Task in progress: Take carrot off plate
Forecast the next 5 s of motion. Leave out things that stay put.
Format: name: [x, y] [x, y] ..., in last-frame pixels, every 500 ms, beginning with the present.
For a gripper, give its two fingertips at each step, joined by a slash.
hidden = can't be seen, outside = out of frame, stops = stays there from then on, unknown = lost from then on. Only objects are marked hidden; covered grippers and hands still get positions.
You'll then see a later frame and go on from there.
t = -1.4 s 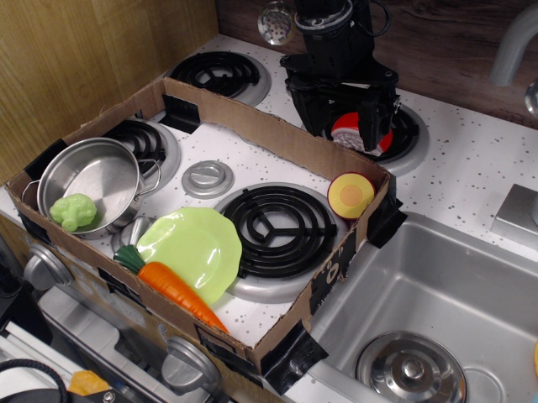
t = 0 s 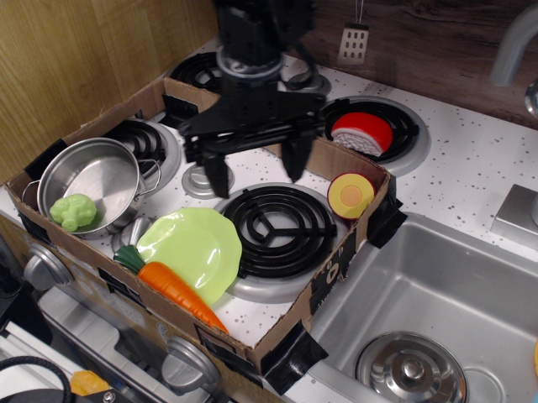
orange toy carrot: [171, 288] [171, 288] [171, 288] [171, 288] [175, 285] [179, 281] [183, 278] [199, 244] [234, 174] [238, 134] [210, 131]
light green plate: [189, 256] [189, 256] [189, 256] [189, 256] [194, 252] [199, 248] [205, 244] stops
black robot gripper: [222, 196]/[295, 180] [195, 241]/[256, 211] [176, 263]/[233, 228] [161, 277]/[218, 242] [160, 284]/[212, 251] [161, 289]/[208, 259] [163, 294]/[203, 266] [174, 260]/[212, 236] [206, 186]/[247, 167] [215, 147]/[253, 134] [190, 142]/[225, 130]

